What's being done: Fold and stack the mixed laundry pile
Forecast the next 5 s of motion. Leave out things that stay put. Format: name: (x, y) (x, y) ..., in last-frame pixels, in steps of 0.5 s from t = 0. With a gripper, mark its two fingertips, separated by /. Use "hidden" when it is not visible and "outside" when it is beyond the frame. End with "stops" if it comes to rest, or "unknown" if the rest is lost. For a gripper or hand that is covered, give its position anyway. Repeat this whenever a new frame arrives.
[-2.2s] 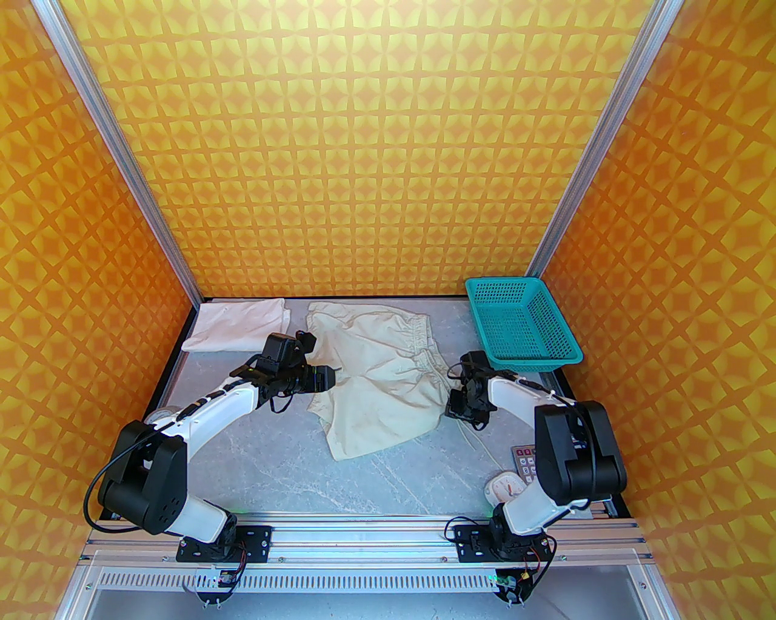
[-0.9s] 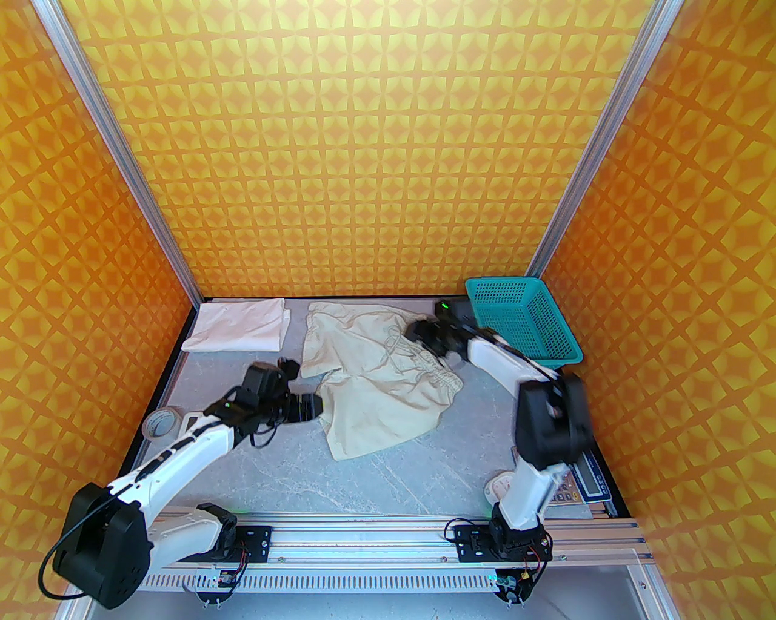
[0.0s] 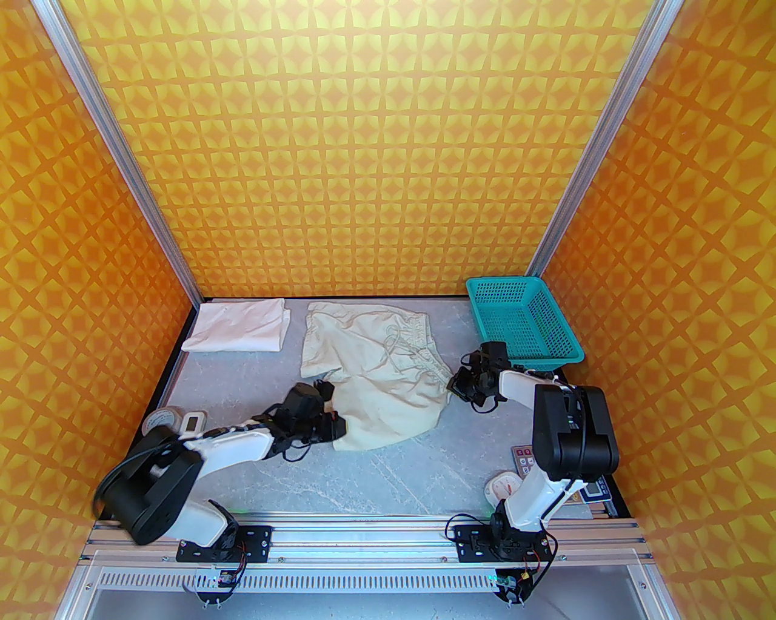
beige drawstring shorts: (375, 374) (386, 364) (390, 390) (380, 271) (368, 339) (373, 361) (373, 361) (375, 359) (375, 363) (371, 374) (368, 372)
left gripper: (344, 425)/(343, 429) (309, 366)/(309, 369) (308, 337)/(308, 340) (289, 255)/(289, 259) (307, 361)/(307, 366) (324, 389)/(323, 397) (346, 410)/(344, 417) (337, 404)/(336, 409) (322, 384)/(321, 389) (313, 382)/(311, 389) (318, 387)/(317, 394)
right gripper: (450, 383)/(451, 386) (477, 355)/(477, 360) (472, 341)/(472, 346) (474, 256)/(474, 261) (447, 355)/(448, 361) (443, 381)/(448, 392) (442, 365)/(446, 376) (444, 373)/(445, 378) (444, 383)/(448, 391) (440, 388)/(449, 403) (432, 391)/(447, 409)

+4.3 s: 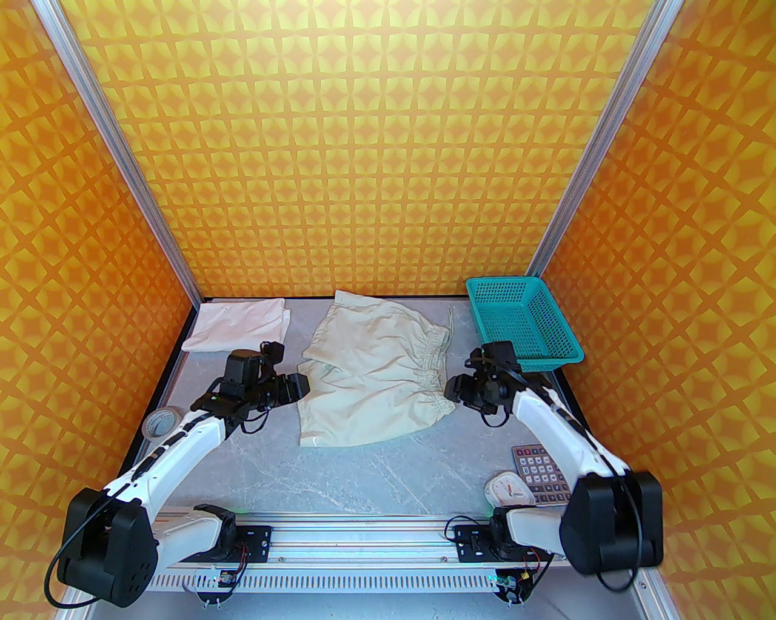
left gripper: (310, 380)/(309, 387) (316, 385)/(315, 392) (321, 390)/(320, 396) (320, 390)/(319, 396) (317, 388)/(316, 394) (313, 385)/(312, 392) (314, 373)/(312, 379) (327, 373)/(325, 378) (358, 396)/(355, 401) (389, 419)/(386, 424) (399, 409)/(396, 414)
right gripper: (444, 387)/(450, 401) (436, 390)/(448, 406) (427, 392)/(445, 412) (426, 403)/(447, 425) (427, 417)/(449, 439) (428, 431)/(451, 454) (416, 404)/(436, 423) (411, 375)/(427, 390) (420, 359)/(431, 370) (430, 343)/(435, 350) (432, 347)/(436, 353)

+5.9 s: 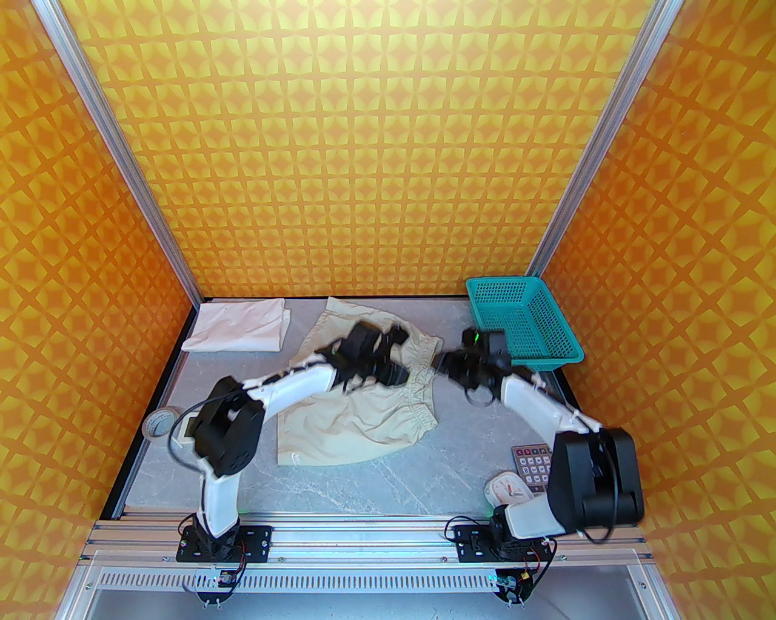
left gripper: (407, 374)/(405, 380) (417, 366)/(415, 372) (427, 358)/(425, 364) (407, 354)/(405, 360) (380, 352)/(378, 358) (319, 377)/(318, 383) (302, 375)/(300, 381) (306, 363)/(304, 369) (321, 347)/(320, 353) (330, 339)/(328, 345) (324, 368)/(323, 374)
right gripper: (433, 361)/(436, 367) (429, 390)/(433, 398) (425, 419)/(430, 429) (418, 418)/(422, 427) (410, 410)/(413, 417) (399, 408)/(401, 415) (405, 417)/(408, 424) (411, 418)/(414, 425) (403, 402)/(406, 409) (404, 401)/(406, 408) (411, 415)/(413, 422)

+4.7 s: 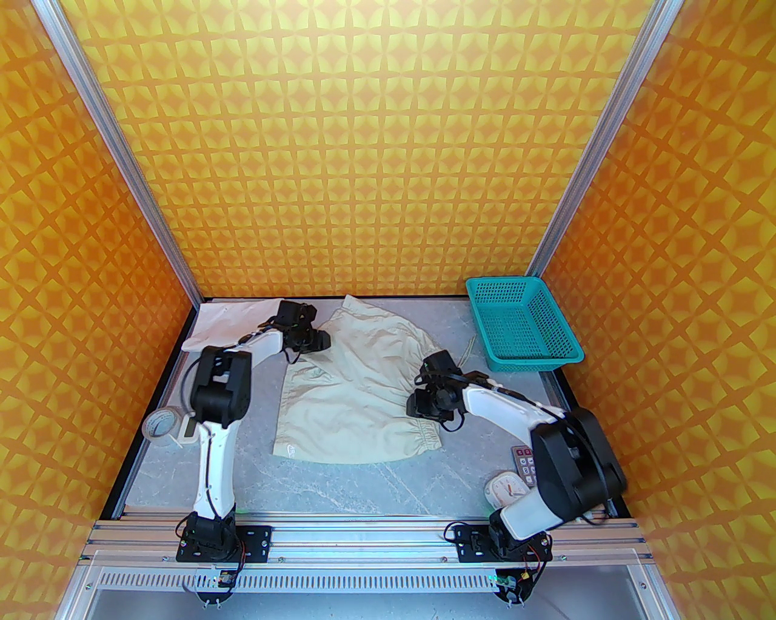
beige drawstring shorts: (361, 387) (361, 387) (363, 389) (365, 390) (365, 390) (365, 390) (365, 390) (367, 388) (372, 384) (376, 365) (371, 353)
left gripper: (331, 338)/(330, 344) (319, 387)/(318, 394) (308, 407)/(306, 417) (297, 426)/(293, 441) (289, 442)/(274, 467) (291, 439)/(278, 463) (292, 439)/(285, 457) (291, 437)/(289, 445) (292, 415)/(292, 420) (308, 343)/(308, 347) (332, 289)/(332, 293)
right gripper: (406, 404)/(409, 412) (413, 421)/(416, 429) (423, 429)/(435, 447) (433, 437)/(455, 466) (428, 436)/(445, 464) (428, 434)/(443, 459) (429, 435)/(442, 456) (435, 438)/(441, 449) (443, 436)/(444, 441) (445, 403)/(446, 406) (449, 364)/(450, 368)

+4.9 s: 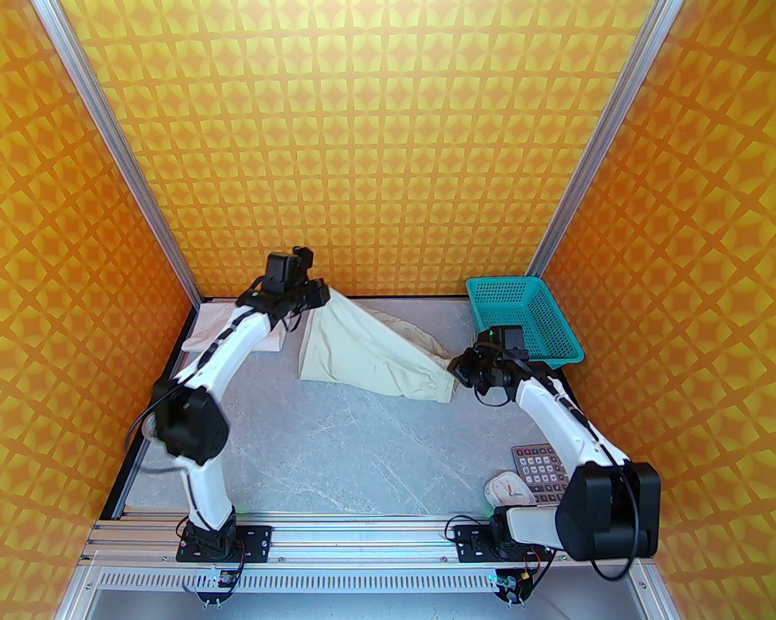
beige drawstring shorts: (370, 354) (376, 351) (381, 350) (382, 348) (383, 348) (383, 348) (384, 347) (385, 346) (386, 346) (377, 357) (371, 366)
left gripper: (329, 289)/(329, 293) (346, 289)/(346, 293) (353, 298)/(353, 302) (349, 294)/(349, 303) (343, 289)/(343, 300) (345, 310)/(344, 319) (341, 336)/(340, 343) (335, 339)/(334, 345) (357, 331)/(356, 337) (342, 358)/(341, 364) (334, 362)/(333, 368)
right gripper: (449, 366)/(450, 369) (450, 357)/(451, 361) (451, 354)/(452, 357) (450, 344)/(458, 354) (453, 332)/(464, 347) (441, 333)/(450, 344) (435, 336)/(441, 345) (441, 330)/(446, 338) (427, 346)/(431, 352) (417, 363)/(421, 370) (416, 363)/(419, 370)

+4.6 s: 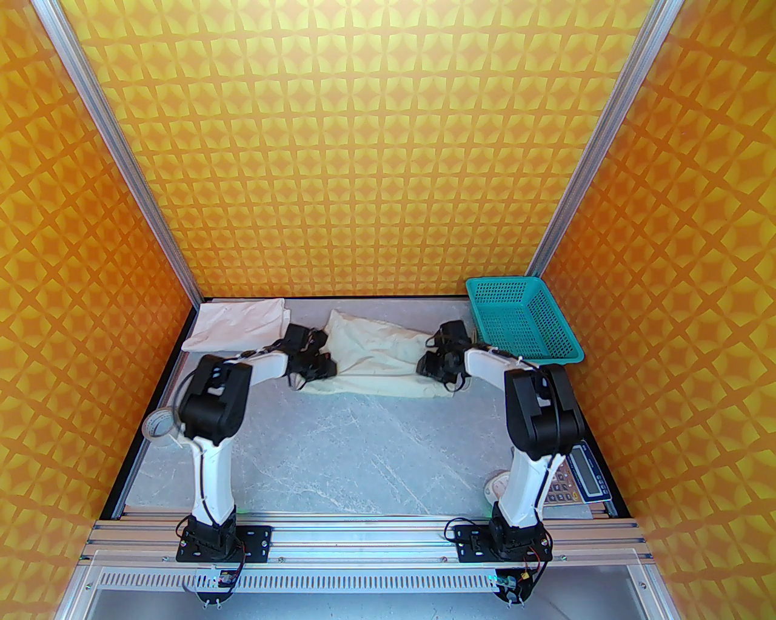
beige drawstring shorts: (375, 360) (370, 368) (364, 376) stops
left gripper: (337, 366)/(336, 372) (333, 361)/(332, 367) (330, 356)/(328, 362) (322, 353)/(321, 359) (311, 370)/(309, 376) (302, 394)/(300, 400) (321, 388)/(319, 395) (385, 394)/(379, 405) (427, 408)/(422, 423) (433, 408)/(434, 427) (436, 404)/(438, 421)
right gripper: (416, 366)/(420, 373) (415, 362)/(419, 369) (415, 359)/(418, 366) (419, 357)/(421, 364) (423, 374)/(427, 381) (424, 397)/(427, 404) (432, 397)/(442, 411) (439, 404)/(457, 426) (440, 404)/(454, 423) (440, 397)/(452, 412) (441, 393)/(452, 408)

